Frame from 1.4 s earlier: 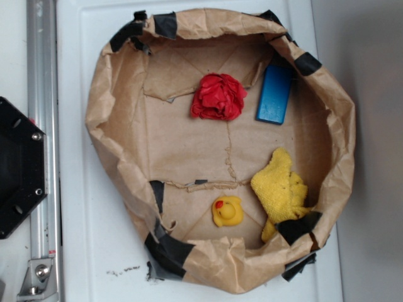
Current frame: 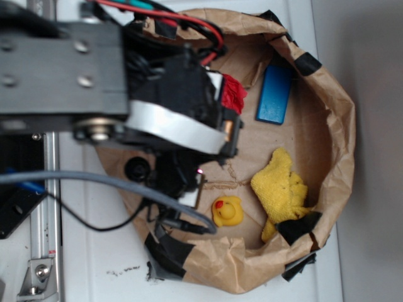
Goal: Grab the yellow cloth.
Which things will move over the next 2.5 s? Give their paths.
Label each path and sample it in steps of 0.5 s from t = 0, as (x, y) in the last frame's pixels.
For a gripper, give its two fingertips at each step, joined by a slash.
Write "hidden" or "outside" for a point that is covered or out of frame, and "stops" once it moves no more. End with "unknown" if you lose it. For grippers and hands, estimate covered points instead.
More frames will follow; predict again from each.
yellow cloth: (281, 194) (281, 194) (281, 194) (280, 198) (277, 205) (275, 211)
black robot gripper: (213, 98)/(198, 162) (259, 122)/(247, 178) (286, 154)/(275, 200) (282, 178)/(273, 213) (277, 189)/(271, 214) (273, 200)/(269, 215)

